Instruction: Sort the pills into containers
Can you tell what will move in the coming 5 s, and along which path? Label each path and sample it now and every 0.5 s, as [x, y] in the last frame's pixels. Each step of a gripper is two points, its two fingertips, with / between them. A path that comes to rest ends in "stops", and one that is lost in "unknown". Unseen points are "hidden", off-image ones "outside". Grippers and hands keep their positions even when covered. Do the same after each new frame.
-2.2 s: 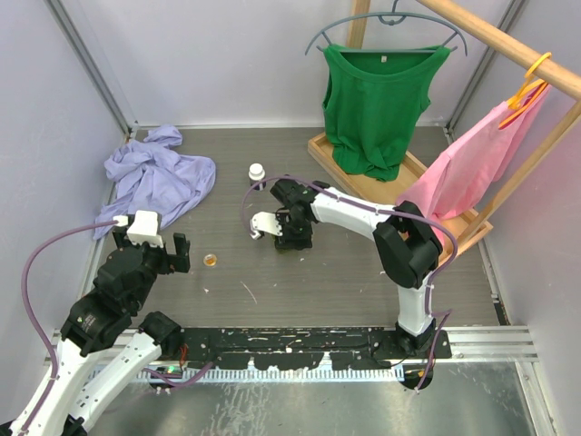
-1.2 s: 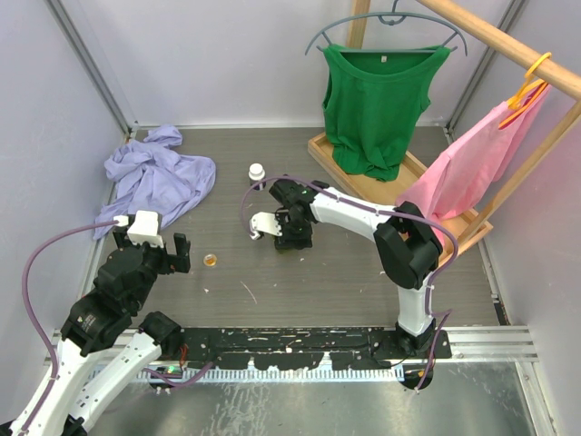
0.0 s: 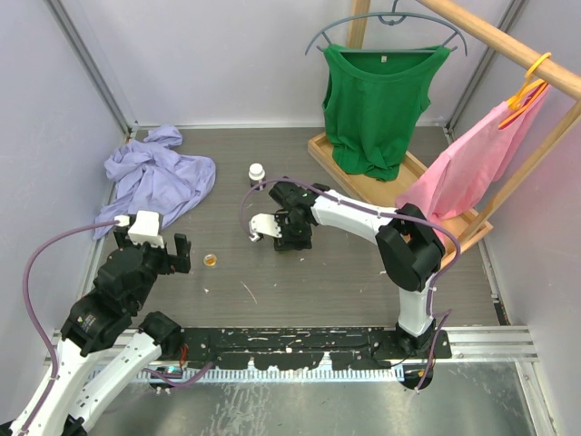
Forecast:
clear glass pill jar: hidden hidden hidden hidden hidden hidden [305, 166] [345, 116] [300, 215] [300, 235] [294, 236]
robot's right gripper: [299, 248]/[296, 232] [299, 249]/[296, 232] [299, 248]/[296, 232] [300, 250]/[296, 233] [300, 251]/[297, 234] [300, 250]/[298, 233] [297, 151]/[300, 131] [329, 130]/[328, 104] [299, 233]/[298, 217] [306, 247]/[303, 231] [302, 246]/[298, 229]

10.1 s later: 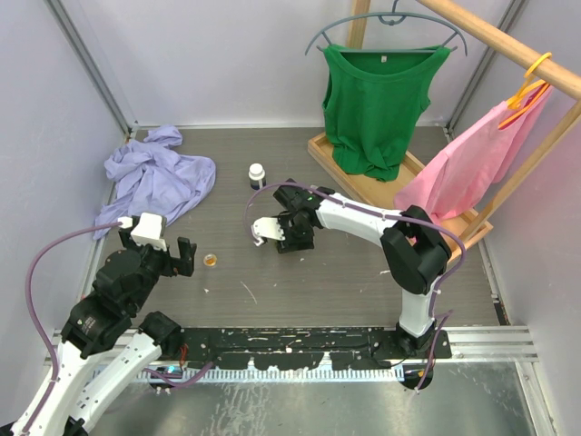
robot's left gripper: [158, 236]/[195, 243] [159, 236]/[196, 243] [159, 236]/[196, 243] [159, 236]/[196, 244] [159, 236]/[196, 244] [159, 236]/[196, 244] [160, 236]/[197, 244] [176, 235]/[210, 240] [232, 250]/[252, 243] [246, 244]/[263, 237] [208, 247]/[232, 237]
robot's right gripper: [299, 248]/[295, 231] [300, 247]/[295, 230] [299, 245]/[295, 228] [299, 248]/[295, 231] [300, 249]/[296, 232] [301, 251]/[297, 233] [298, 249]/[297, 233] [288, 236]/[289, 220] [287, 242]/[286, 227] [291, 235]/[288, 220] [290, 237]/[288, 221]

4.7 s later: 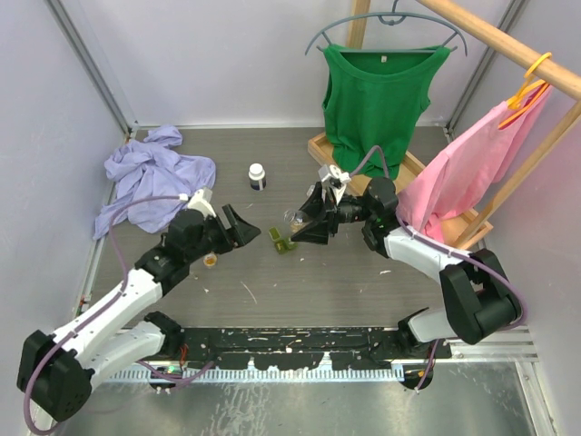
small orange lid: [210, 261] [210, 261] [210, 261] [211, 261] [214, 259] [241, 235] [264, 222] [278, 222] [287, 223] stops
robot's left gripper: [239, 236]/[257, 229] [198, 260]/[223, 250] [202, 261]/[222, 255] [202, 262]/[220, 256] [205, 258]/[217, 255] [240, 229]/[247, 224] [269, 216]/[271, 211] [283, 219]/[286, 214] [286, 221]/[289, 216] [286, 223]/[290, 218] [288, 227]/[294, 221]

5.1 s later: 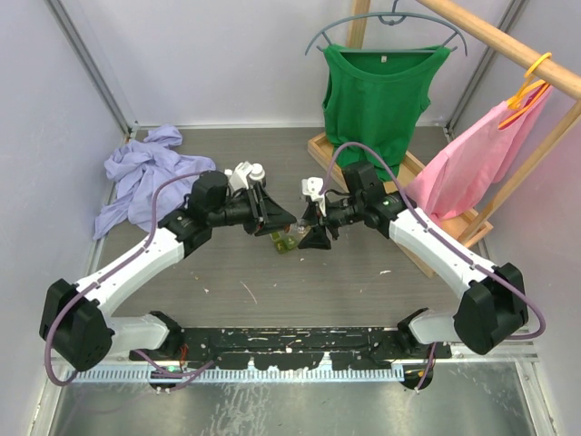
clear glass pill jar: [300, 230] [302, 231] [303, 231] [299, 237] [292, 239] [293, 235] [293, 230] stops
robot's left gripper: [289, 227]/[295, 221] [290, 228]/[297, 223] [292, 228]/[298, 222] [289, 232]/[295, 232] [284, 225]/[293, 229] [261, 212]/[281, 220] [246, 224]/[262, 213] [266, 223]/[282, 210] [279, 222]/[292, 213] [284, 222]/[293, 216] [287, 221]/[293, 223]
robot's right gripper: [298, 245]/[297, 227] [300, 246]/[300, 228] [300, 245]/[300, 227] [294, 256]/[292, 241] [289, 254]/[285, 240] [290, 255]/[285, 240] [290, 246]/[290, 229] [292, 241]/[294, 225] [293, 241]/[294, 225] [293, 241]/[294, 225] [290, 245]/[290, 232]

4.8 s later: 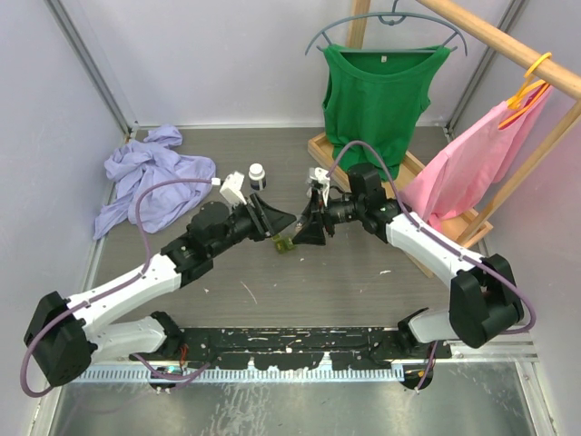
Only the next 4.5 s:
robot's left gripper: [286, 219]/[294, 217] [289, 219]/[294, 225] [260, 209]/[276, 215] [266, 222]/[283, 213] [277, 228]/[294, 217] [289, 227]/[298, 220] [294, 223]/[302, 224] [296, 218]/[309, 238] [267, 215]/[286, 222] [271, 215]/[298, 211]
robot's right gripper: [292, 240]/[293, 226] [291, 245]/[289, 233] [292, 246]/[290, 232] [295, 247]/[295, 231] [296, 247]/[295, 231] [296, 247]/[295, 231] [296, 248]/[294, 234] [296, 252]/[290, 238] [294, 249]/[290, 235] [293, 246]/[291, 232]

